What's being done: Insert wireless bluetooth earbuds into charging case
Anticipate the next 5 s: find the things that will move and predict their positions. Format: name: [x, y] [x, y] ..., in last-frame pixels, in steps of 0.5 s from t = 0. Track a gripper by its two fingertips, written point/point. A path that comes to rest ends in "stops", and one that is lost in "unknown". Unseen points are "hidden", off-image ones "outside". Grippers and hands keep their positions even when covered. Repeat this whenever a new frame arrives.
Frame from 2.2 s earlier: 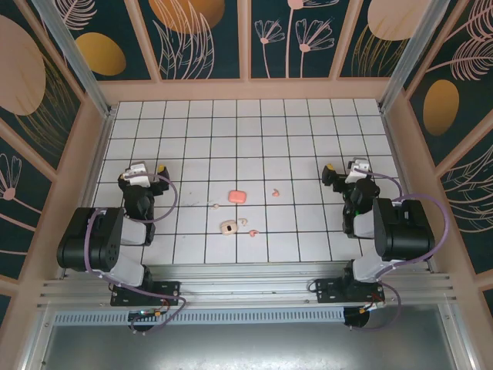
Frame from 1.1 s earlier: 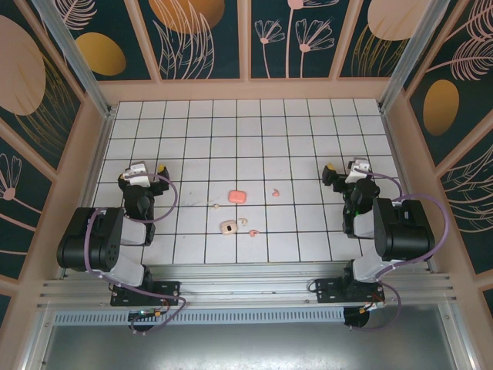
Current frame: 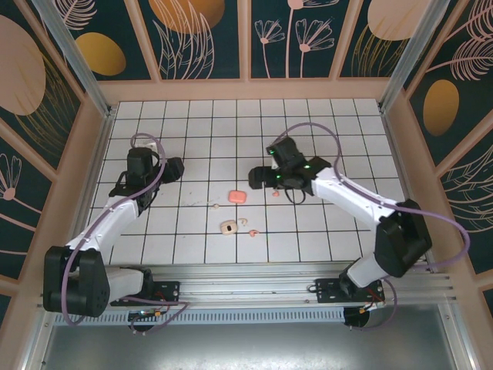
pink charging case: [237, 197] [237, 197] [237, 197] [237, 197] [237, 194] [236, 185] [231, 169] [223, 161] [213, 163] [210, 166] [213, 169]
robot's left gripper: [160, 165]/[178, 161] [161, 180]/[178, 175] [162, 181]/[178, 176] [162, 182]/[179, 176] [167, 179]/[182, 175] [179, 172]/[193, 173] [191, 167]/[203, 173] [202, 167]/[212, 178] [204, 163]/[214, 174] [207, 165]/[212, 171] [208, 167]/[211, 170]
robot's right gripper: [253, 180]/[277, 177] [229, 191]/[250, 188] [227, 195]/[247, 193] [227, 198]/[244, 197] [227, 197]/[242, 195] [224, 182]/[237, 183] [224, 166]/[233, 168] [220, 159]/[227, 162] [210, 164]/[216, 165] [207, 168]/[213, 169] [212, 168]/[222, 167]

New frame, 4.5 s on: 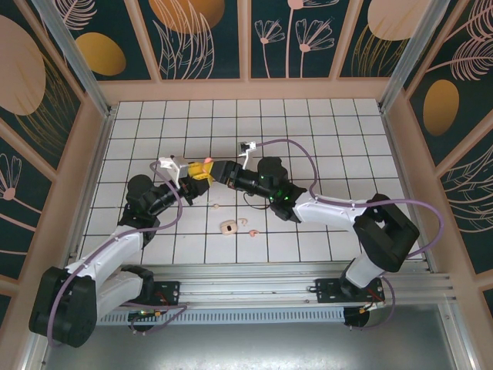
pink charging case: [210, 166] [213, 169] [218, 172] [229, 179] [232, 180] [236, 184] [240, 188] stops
robot's left gripper: [207, 165]/[212, 171] [208, 167]/[211, 170] [215, 172]/[216, 175] [227, 179]/[227, 182] [229, 181]/[230, 185] [228, 171]/[232, 188] [230, 178]/[235, 193] [237, 186]/[239, 197] [238, 191]/[239, 196] stops
robot's right gripper: [207, 168]/[213, 169] [212, 168]/[221, 168] [236, 174]/[244, 158] [239, 188]/[240, 166] [237, 190]/[234, 177] [240, 185]/[239, 180] [253, 189]/[253, 184] [245, 193]/[244, 188] [244, 193]/[243, 188] [243, 193]/[243, 188] [245, 192]/[244, 180]

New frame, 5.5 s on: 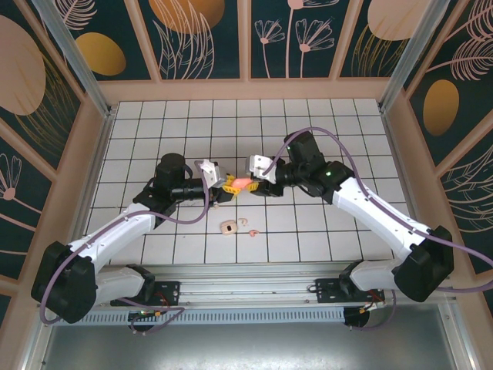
pink charging case: [241, 184] [241, 185] [240, 187] [238, 185] [235, 183] [232, 181] [230, 181] [227, 182] [225, 182] [224, 185] [228, 188]
pink earbud: [253, 233] [253, 233] [253, 233] [253, 233] [253, 233] [253, 233] [253, 233] [253, 233] [253, 233] [250, 224] [251, 196]
robot's left gripper: [240, 185]/[240, 189] [240, 192]/[241, 196] [238, 190]/[240, 194] [237, 188]/[239, 191] [233, 186]/[235, 189] [231, 185]/[233, 188] [227, 188]/[229, 190] [224, 188]/[227, 190] [224, 187]/[226, 189] [223, 188]/[225, 191] [226, 192]/[228, 195]
robot's right gripper: [247, 185]/[247, 173] [247, 174]/[249, 162] [253, 171]/[256, 157] [271, 179]/[280, 172] [269, 194]/[277, 185] [258, 222]/[258, 210] [257, 234]/[254, 223] [254, 240]/[251, 230] [253, 238]/[251, 230] [250, 229]/[250, 224] [251, 196]/[252, 191]

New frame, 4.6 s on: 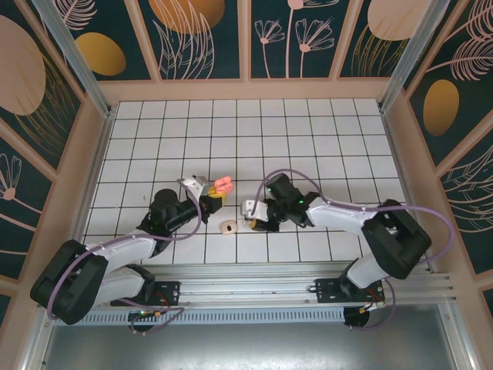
pink charging case: [223, 186] [230, 189] [232, 187] [235, 185] stops
pink earbud: [249, 221] [251, 190] [244, 188] [236, 186] [234, 182] stops
robot's left gripper: [223, 190]/[225, 193] [228, 193]/[230, 196] [236, 192]/[238, 195] [235, 189]/[237, 193] [235, 189]/[237, 192] [234, 188]/[236, 192] [233, 189]/[235, 192] [233, 189]/[235, 193] [233, 189]/[235, 192] [231, 186]/[234, 190] [230, 184]/[233, 187]
robot's right gripper: [250, 225]/[250, 220] [250, 194]/[252, 188] [239, 193]/[240, 187] [236, 190]/[238, 185] [234, 186]/[236, 181] [232, 186]/[235, 181] [232, 188]/[235, 182] [231, 190]/[235, 183] [231, 191]/[235, 183] [232, 191]/[235, 185] [234, 196]/[238, 188]

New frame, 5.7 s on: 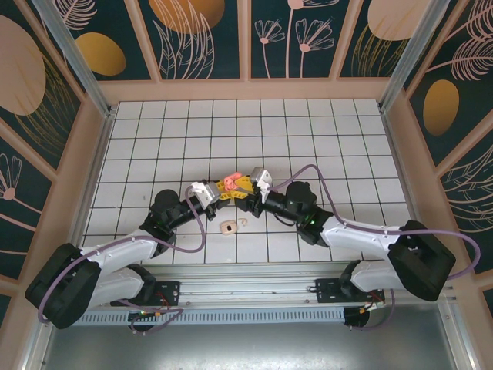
pink earbud: [233, 184] [232, 184] [231, 183] [232, 182] [232, 183] [233, 183] [232, 183] [232, 182] [231, 183] [232, 183] [249, 216]

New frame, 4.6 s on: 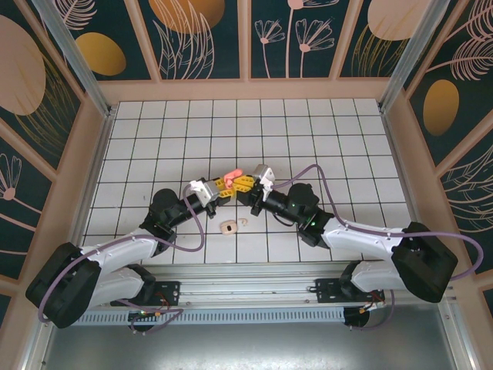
pink charging case: [233, 178] [234, 175] [234, 172] [234, 170] [232, 174] [230, 177] [230, 177] [230, 177] [231, 178] [233, 181] [240, 187]
pink earbud: [232, 183] [253, 224] [274, 265] [285, 285] [287, 287] [287, 287] hidden hidden hidden hidden hidden
robot's left gripper: [232, 182]/[234, 186] [232, 182]/[234, 186] [233, 179]/[236, 182] [232, 174]/[234, 177] [229, 178]/[232, 181] [228, 182]/[230, 185] [228, 182]/[230, 185] [228, 182]/[230, 185] [228, 182]/[230, 185] [231, 186]/[233, 189] [239, 193]/[240, 196]
robot's right gripper: [233, 185]/[235, 181] [234, 188]/[238, 182] [237, 187]/[241, 181] [253, 185]/[260, 181] [264, 245]/[274, 244] [276, 286]/[289, 284] [282, 291]/[295, 289] [282, 289]/[292, 287] [283, 289]/[289, 287] [275, 264]/[281, 263] [262, 199]/[267, 197]

